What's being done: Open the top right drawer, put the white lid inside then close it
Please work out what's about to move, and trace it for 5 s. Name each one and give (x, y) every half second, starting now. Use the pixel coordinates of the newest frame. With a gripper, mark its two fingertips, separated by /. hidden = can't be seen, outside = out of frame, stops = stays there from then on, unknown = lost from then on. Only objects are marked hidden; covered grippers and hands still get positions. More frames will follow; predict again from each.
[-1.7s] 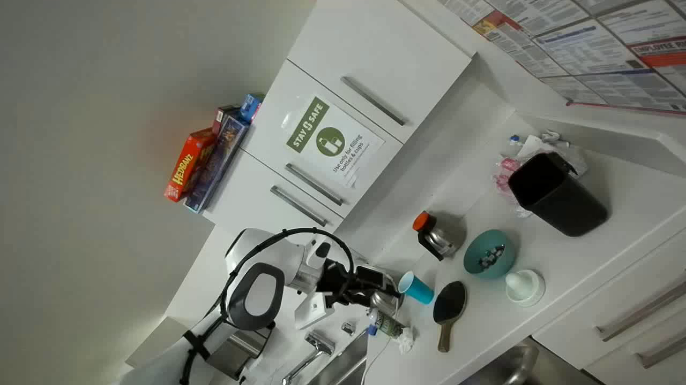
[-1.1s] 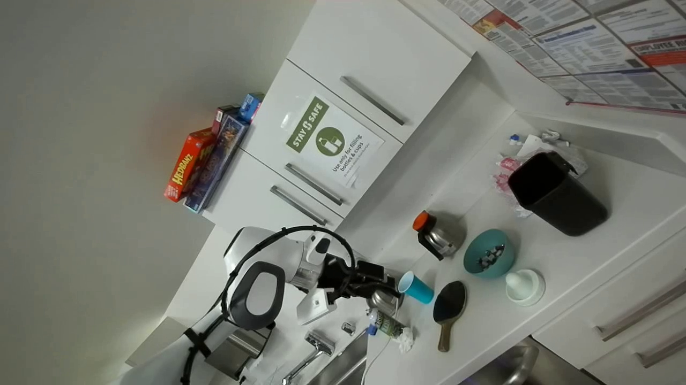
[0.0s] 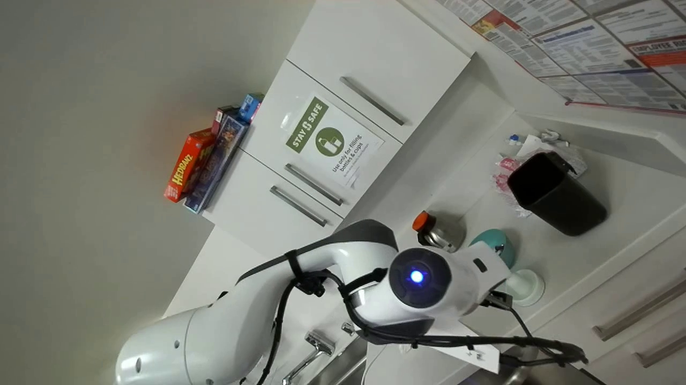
gripper: (497, 301)/(453, 290) (506, 306)/(461, 294) (540, 302)/(492, 281) (604, 326)/(557, 293) (658, 353)/(611, 316) (666, 358)/(621, 321) (668, 357)/(625, 321) (684, 368)/(644, 333) (673, 349)/(639, 319) (658, 328)/(630, 303) (643, 315)/(633, 306)

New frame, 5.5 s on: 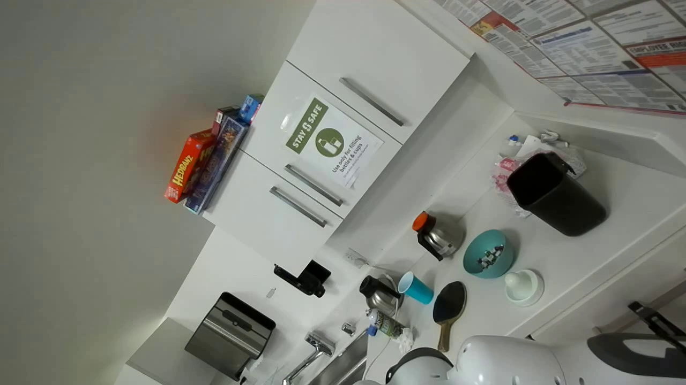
white drawer with wooden interior: (625, 305) (631, 312) (639, 322) (647, 331) (652, 336) (654, 339) stops
gripper: (641, 314)/(636, 309) (658, 327)/(653, 323) outside outside outside outside outside outside outside (605, 355)/(541, 339) (518, 313)/(476, 316)

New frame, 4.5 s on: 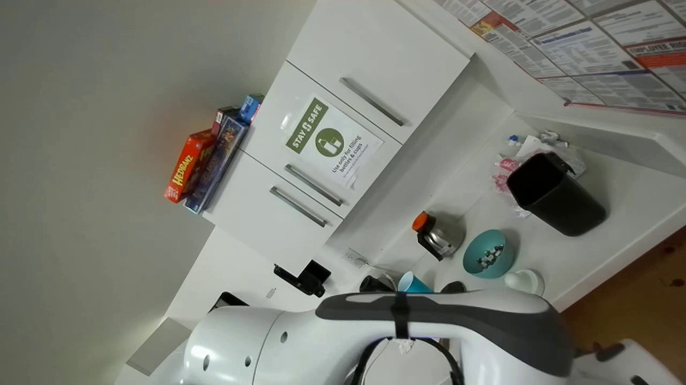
white lid: (524, 287) (524, 287) (524, 287) (524, 287) (524, 287) (524, 287) (524, 287) (526, 286) (529, 284) (537, 284) (565, 297)
gripper: (598, 352)/(535, 338) (514, 310)/(474, 315) (495, 297)/(464, 308) (514, 294)/(482, 303) (513, 291)/(482, 301) (515, 283)/(488, 297) (527, 277)/(500, 291) (535, 272)/(509, 287) (531, 274)/(517, 282) (538, 274)/(523, 281) (567, 284)/(549, 288)

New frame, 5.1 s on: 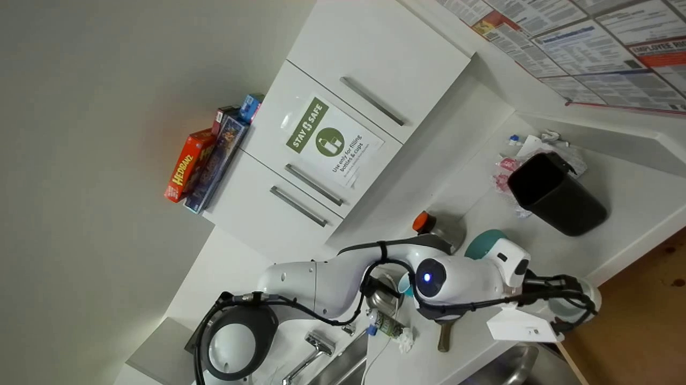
white lid: (575, 303) (634, 341) (662, 344) (674, 344) stops
gripper: (581, 291)/(560, 294) (646, 334)/(617, 329) outside/(661, 341) outside/(661, 329) outside/(630, 312) (655, 324)/(596, 316) (665, 353)/(590, 328) outside/(606, 356) outside outside outside

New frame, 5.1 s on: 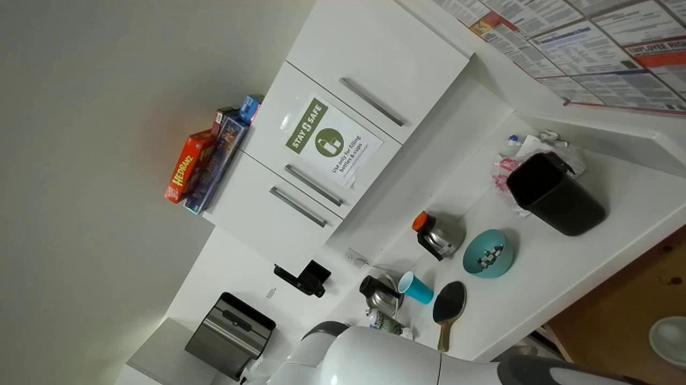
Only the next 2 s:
white lid: (674, 342) (659, 324) (628, 295) hidden hidden
white drawer with wooden interior: (656, 341) (649, 332) (638, 319) (632, 313) (627, 307)
gripper: outside outside outside (638, 306)/(637, 305) (608, 290)/(608, 290)

